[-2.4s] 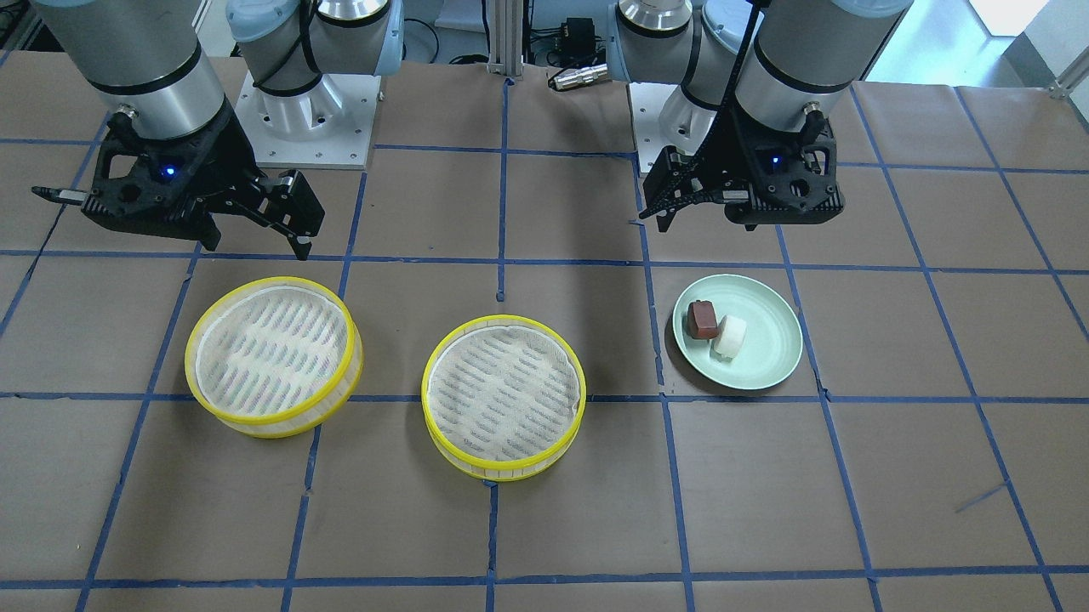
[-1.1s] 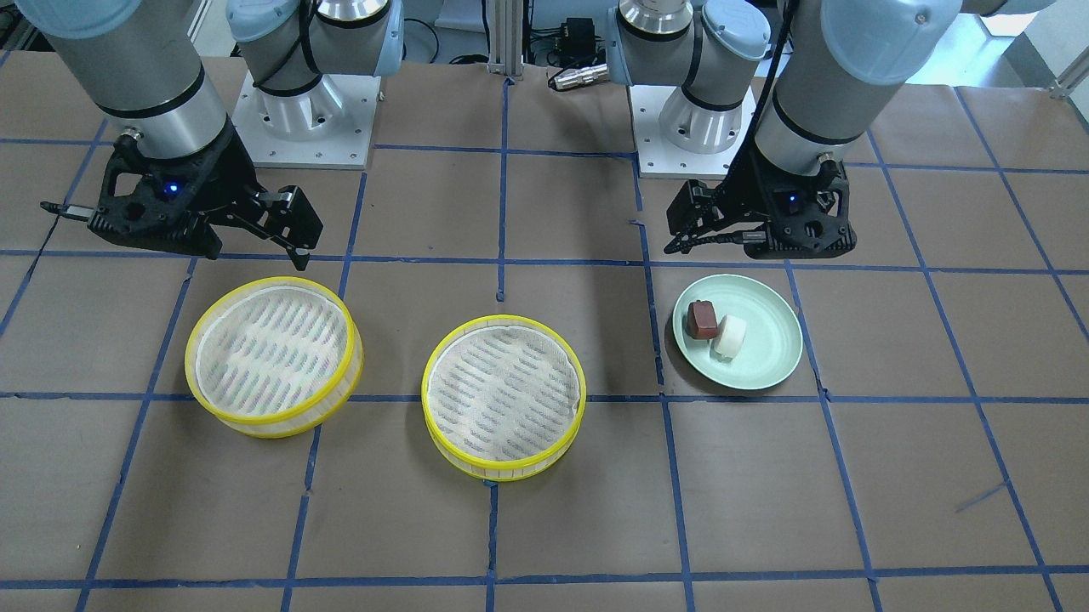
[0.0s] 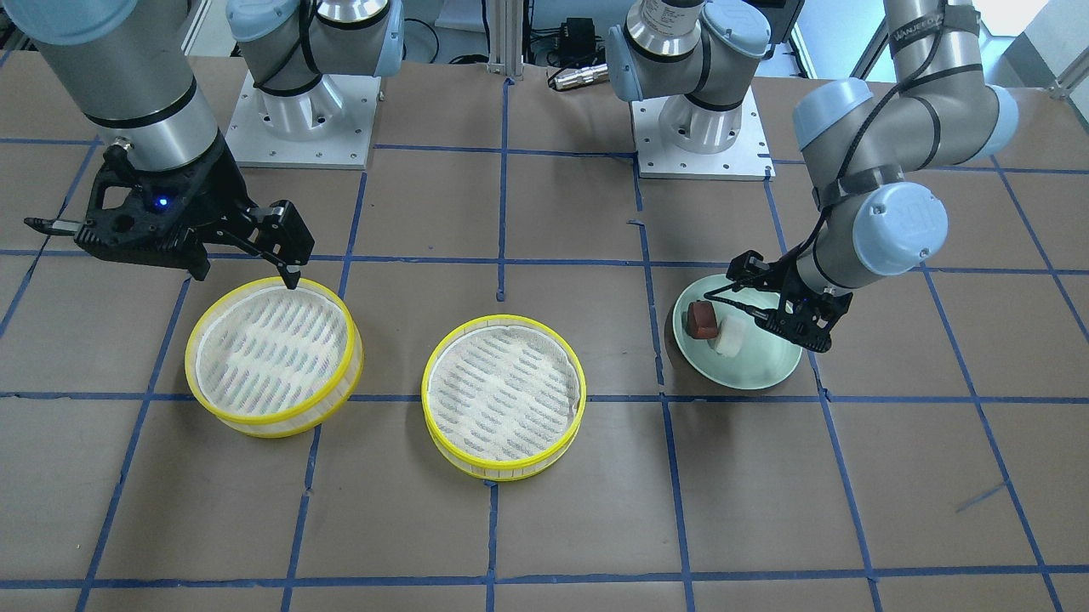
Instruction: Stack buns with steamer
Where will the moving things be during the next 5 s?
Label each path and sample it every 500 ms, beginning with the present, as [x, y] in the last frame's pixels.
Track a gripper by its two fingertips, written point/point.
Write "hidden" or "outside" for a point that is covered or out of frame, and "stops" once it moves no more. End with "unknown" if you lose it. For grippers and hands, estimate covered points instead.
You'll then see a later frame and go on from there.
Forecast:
white bun: [730, 335] [730, 335] [730, 335] [719, 337] [640, 355] [587, 369] [545, 382] [527, 389] [540, 387] [554, 385] [560, 384]
robot's left gripper: [792, 309]/[739, 286] [772, 350]/[731, 311] [749, 346]/[727, 322] [745, 333]/[740, 329] [667, 334]/[662, 333] [543, 384]/[536, 383] [567, 390]/[511, 377] [571, 388]/[510, 373] [585, 384]/[524, 369] [692, 348]/[633, 329] [736, 323]/[681, 306]
robot's right gripper: [291, 282]/[208, 274] [273, 276]/[186, 265] [277, 279]/[190, 269] [290, 280]/[206, 272] [294, 280]/[211, 272] [293, 275]/[209, 268] [303, 275]/[221, 269] stops

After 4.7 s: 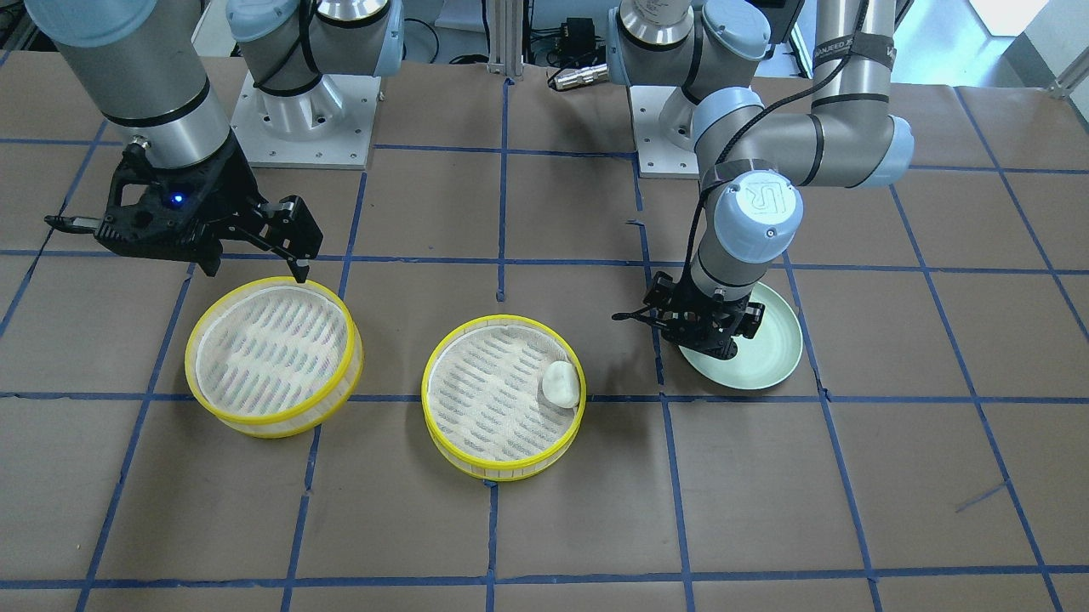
brown bun: hidden hidden [701, 318] [701, 318] [701, 318] [709, 310] [713, 293] [714, 278] [711, 267] stops
robot's left gripper: [719, 334]/[662, 315] [741, 320]/[686, 304] [722, 319]/[704, 314] [716, 319]/[712, 318] [717, 321]/[713, 320] [724, 312]/[721, 311] [721, 269]/[717, 268] [719, 269]/[715, 268] [717, 257]/[713, 256] stops
robot's right gripper: [301, 276]/[220, 270] [300, 276]/[219, 269] [302, 275]/[221, 269] [307, 275]/[227, 269] [306, 276]/[227, 270] [274, 303]/[195, 300] [224, 345]/[151, 348] [213, 354]/[146, 362] [210, 355]/[153, 362] [191, 359]/[179, 361] [187, 359]/[181, 360]

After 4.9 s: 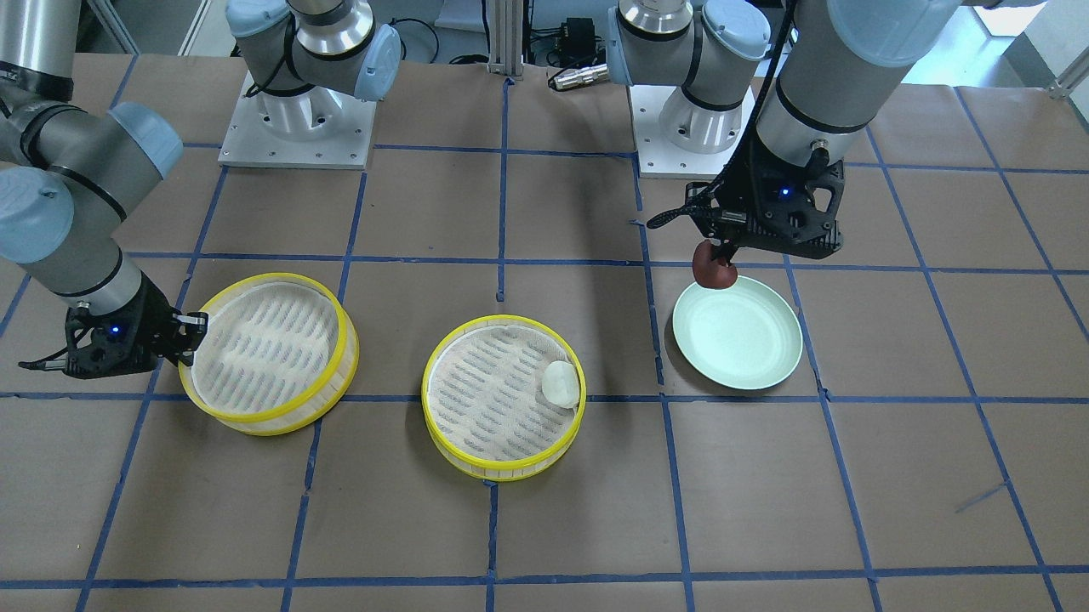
yellow-rimmed steamer tray: [269, 354] [304, 353] [339, 352] [381, 349] [432, 343] [483, 337] [505, 341] [505, 352] [505, 362] [502, 370] [502, 373]
robot's right gripper: [188, 359]/[182, 359] [176, 362]/[169, 363] [220, 355]/[213, 356] [305, 345]/[299, 346] [384, 327]/[377, 328] [418, 328]/[412, 328] [419, 334]/[413, 335] [419, 349]/[414, 350] [418, 360]/[412, 360] [416, 367]/[410, 367] [414, 370]/[408, 370]

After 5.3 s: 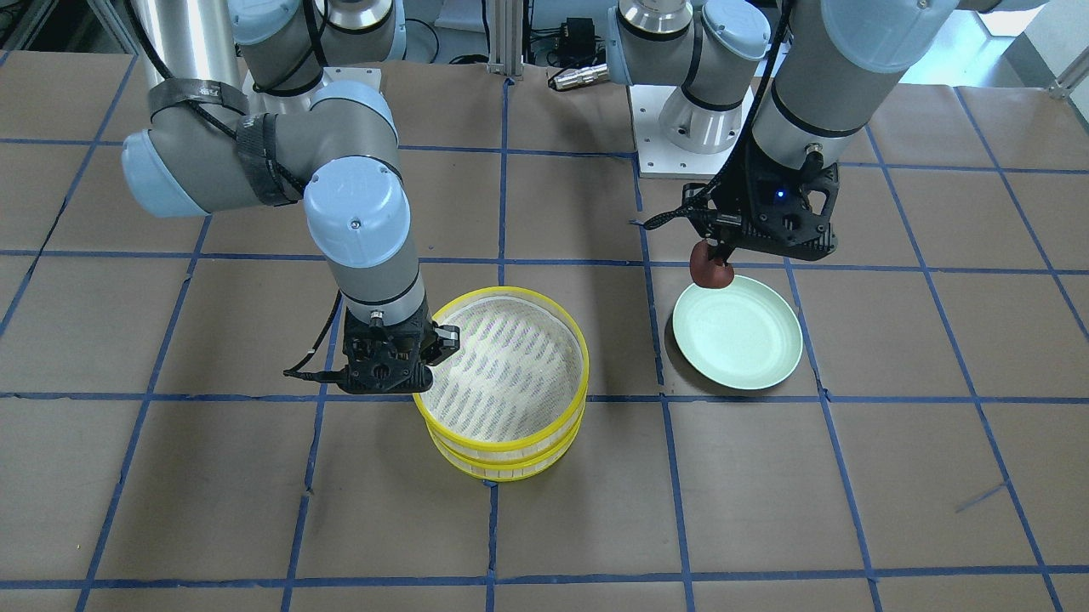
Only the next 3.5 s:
brown bun: [711, 265] [663, 290] [615, 314] [571, 338] [555, 359] [538, 380] [531, 389] [531, 389]
robot's left gripper: [717, 256]/[713, 255] [717, 257]/[713, 256] [671, 277]/[667, 276] [575, 328]/[569, 328] [579, 337]/[536, 330] [606, 327]/[535, 315] [690, 293]/[613, 288] [760, 266]/[678, 265]
robot's right gripper: [415, 370]/[409, 370] [420, 370]/[405, 370] [432, 369]/[387, 369] [381, 373]/[322, 374] [281, 340]/[198, 339] [281, 277]/[190, 278] [305, 281]/[218, 283] [308, 286]/[223, 288]

